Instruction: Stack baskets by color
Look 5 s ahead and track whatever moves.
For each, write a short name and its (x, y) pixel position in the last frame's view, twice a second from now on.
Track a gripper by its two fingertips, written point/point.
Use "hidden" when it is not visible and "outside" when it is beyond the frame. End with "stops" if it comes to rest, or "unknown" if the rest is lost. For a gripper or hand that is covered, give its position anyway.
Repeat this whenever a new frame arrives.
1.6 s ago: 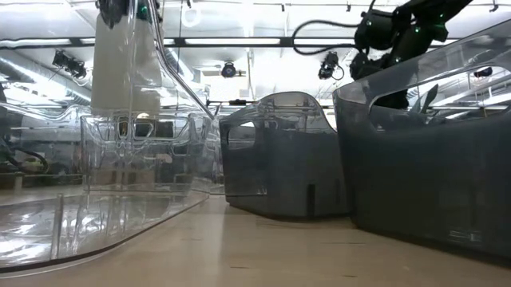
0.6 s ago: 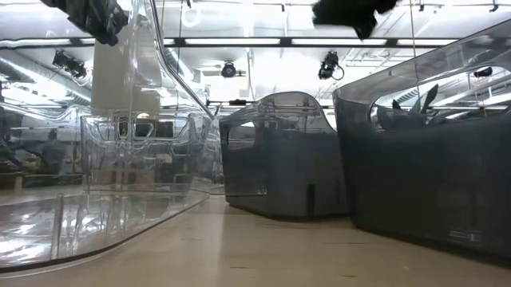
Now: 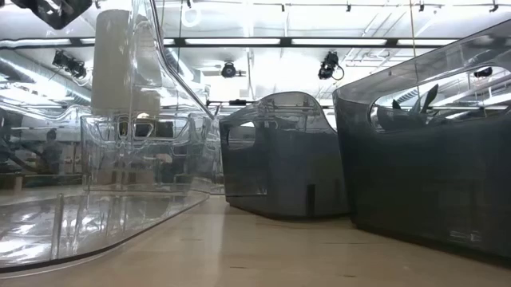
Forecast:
clear plastic basket: (92, 151) (92, 151) (92, 151) (92, 151) (92, 151) (92, 151) (92, 151) (94, 149) (83, 136) (86, 112) (86, 65)
robot's left gripper: (38, 11)/outside outside outside outside outside outside outside outside outside outside outside

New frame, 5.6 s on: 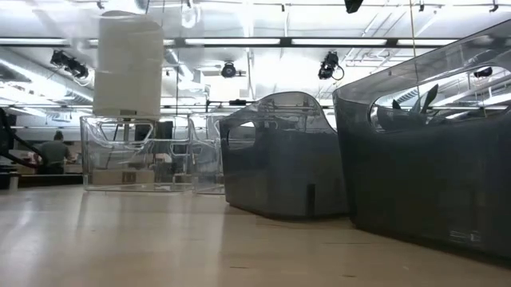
clear plastic basket: (104, 20) (132, 36) (132, 52) (136, 71) (145, 77) (139, 102) (134, 126) (132, 137) stops
robot's left gripper: outside outside (110, 7)/(110, 7) (119, 47)/(119, 47) (132, 54)/(132, 54) (127, 85)/(127, 85) (126, 91)/(122, 90) (189, 36)/(183, 25) (209, 59)/(211, 44) (224, 78)/(225, 62) (251, 98)/(250, 93)

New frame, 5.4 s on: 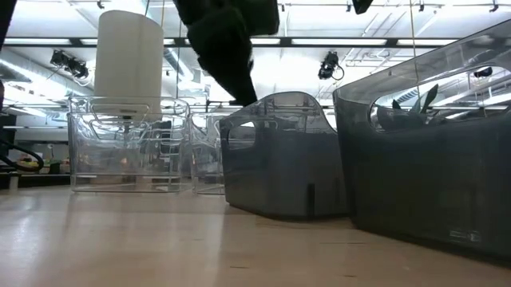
clear plastic basket: (238, 154) (238, 154) (233, 143) (249, 86) (216, 46) (176, 46) (136, 46) (128, 73) (130, 97) (133, 117) (133, 118)
robot's left gripper: (252, 109)/(251, 107) (240, 142)/(239, 142) (230, 133)/(230, 133) (239, 73)/(239, 73) (206, 13)/(206, 13) (156, 7)/(155, 7) (128, 29)/(128, 29) (109, 68)/(109, 68) (124, 70)/(118, 66) (154, 59)/(151, 47) outside

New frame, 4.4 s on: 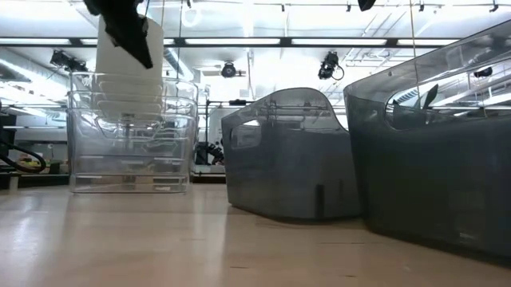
robot's left gripper: (146, 65)/(144, 55) (190, 11)/outside (214, 10)/outside outside outside outside outside outside (119, 18)/(119, 18) (110, 29)/(110, 29) (103, 46)/(102, 46)

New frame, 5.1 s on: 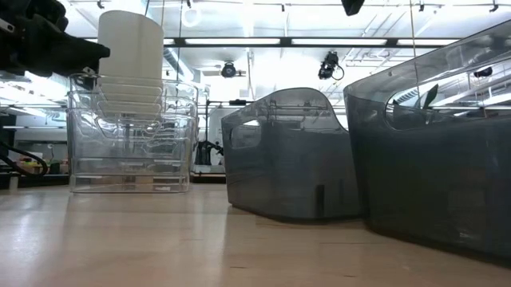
dark gray plastic basket: (444, 148) (444, 148) (444, 148) (444, 148) (444, 148) (444, 148) (444, 148) (424, 151) (394, 153) (387, 153) (387, 153)
dark gray plastic basket: hidden hidden hidden hidden hidden hidden hidden hidden (463, 132) (447, 66) (427, 14)
robot's left gripper: (103, 51)/(102, 51) (97, 47)/(94, 45) stops
robot's right gripper: outside outside (299, 3)/(298, 18) (348, 102)/(355, 110) (453, 86)/(451, 90) (504, 113)/(483, 118) outside/(494, 150) outside outside (504, 71)/(504, 71) (422, 17)/(422, 18)

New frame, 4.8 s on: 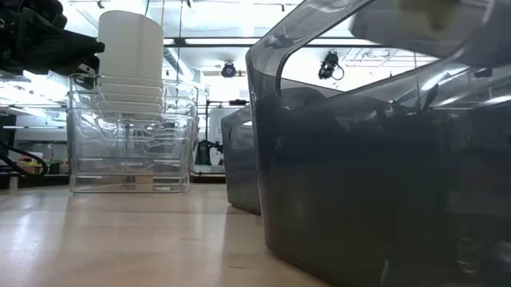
dark gray plastic basket: (306, 156) (306, 156) (306, 156) (306, 156) (306, 156) (306, 156) (310, 156) (331, 155) (339, 155) stops
dark gray plastic basket: (435, 18) (414, 9) (380, 7) (344, 12) (327, 12) (329, 38) (339, 71) (350, 106) (343, 133) (340, 140) (340, 140)
robot's right gripper: (439, 28)/(439, 28) (422, 16)/(422, 16) (348, 4)/(348, 5) (308, 4)/(308, 5) (295, 3)/(295, 3) (303, 38)/(303, 38) (318, 83)/(318, 83) (331, 104)/(330, 104) (338, 125)/(333, 125) (323, 108)/(319, 111) (234, 10)/(233, 26)

